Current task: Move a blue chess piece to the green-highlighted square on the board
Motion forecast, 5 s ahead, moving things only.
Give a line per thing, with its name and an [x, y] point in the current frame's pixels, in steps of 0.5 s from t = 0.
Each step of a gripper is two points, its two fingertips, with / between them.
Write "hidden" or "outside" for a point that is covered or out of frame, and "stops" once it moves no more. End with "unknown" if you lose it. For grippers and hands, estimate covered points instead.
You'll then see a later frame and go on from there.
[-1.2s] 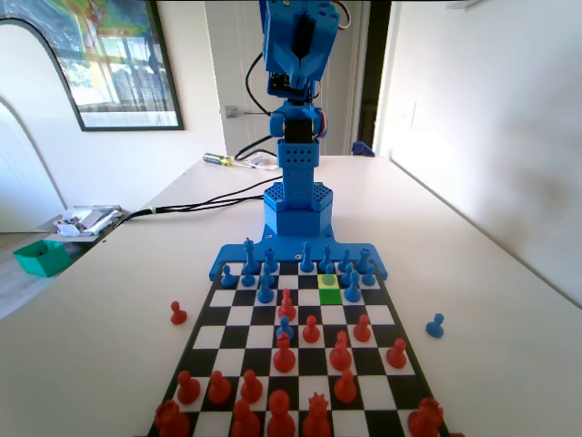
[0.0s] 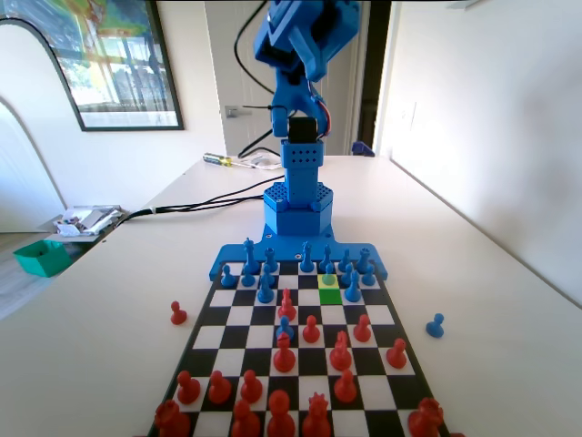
gripper: [313, 110]/[313, 110] [312, 172]/[312, 172] [304, 217]/[308, 213] [311, 250]/[316, 243] [317, 269]/[320, 262] [329, 277]/[332, 270] [329, 286]/[332, 278] [328, 289]/[331, 282] [326, 292]/[328, 287] [327, 293]/[327, 292] [326, 294]/[327, 292]

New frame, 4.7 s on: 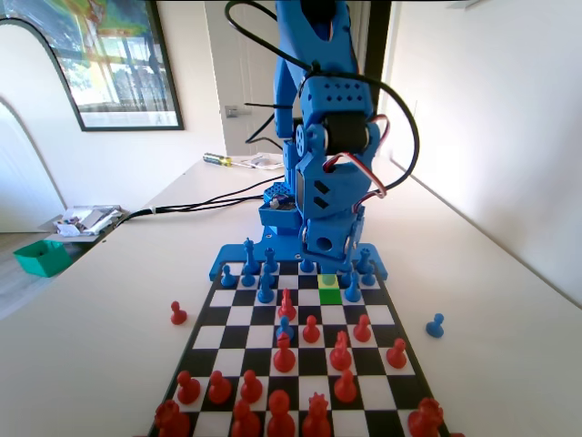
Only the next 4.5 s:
blue pawn: [328, 275] [327, 282] [327, 288] [330, 292] stops
gripper: [327, 292]/[328, 291] [325, 299]/[325, 297] [326, 304]/[327, 303] [328, 312]/[330, 309] [330, 310]/[336, 300] [327, 288]/[332, 280] [329, 209]/[329, 209] [312, 126]/[312, 126] [299, 126]/[299, 126] [295, 117]/[295, 117]

